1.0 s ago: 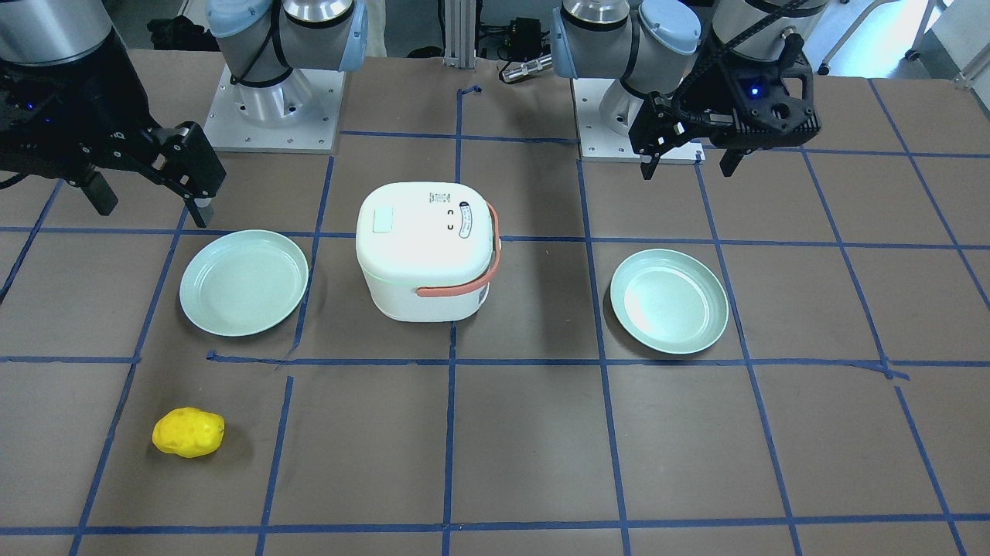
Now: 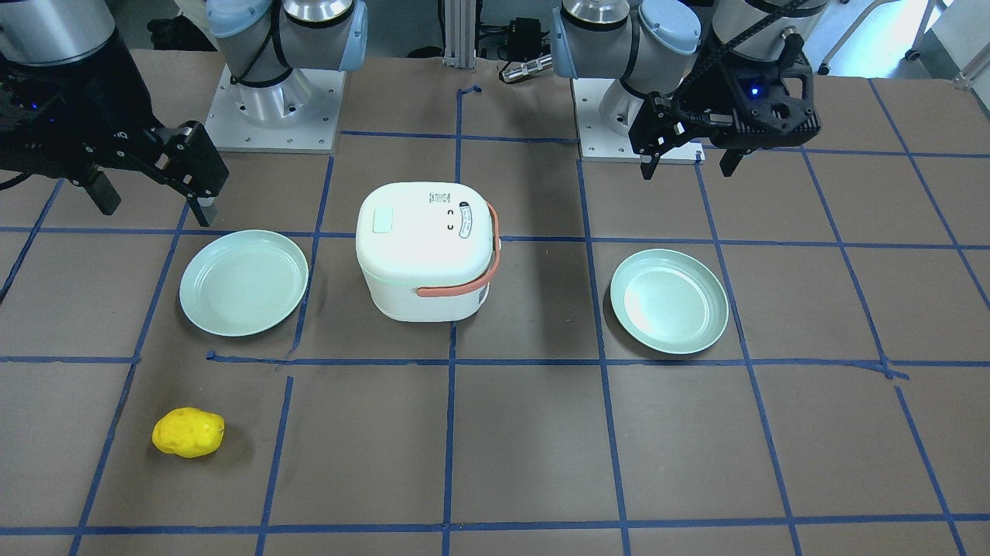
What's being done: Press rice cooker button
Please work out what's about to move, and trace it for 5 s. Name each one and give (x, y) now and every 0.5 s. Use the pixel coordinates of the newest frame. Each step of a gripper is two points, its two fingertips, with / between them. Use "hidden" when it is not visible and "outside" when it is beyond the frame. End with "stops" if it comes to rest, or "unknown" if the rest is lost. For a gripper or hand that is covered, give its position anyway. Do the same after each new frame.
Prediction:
robot's right gripper: (205, 220)/(116, 208) (208, 220)/(120, 208) (259, 220)/(230, 218) (332, 213)/(332, 213) (376, 225)/(376, 225) (380, 230)/(380, 230) (378, 231)/(378, 231) (379, 230)/(379, 230) (381, 229)/(377, 229) (373, 220)/(317, 219) (290, 219)/(206, 213)

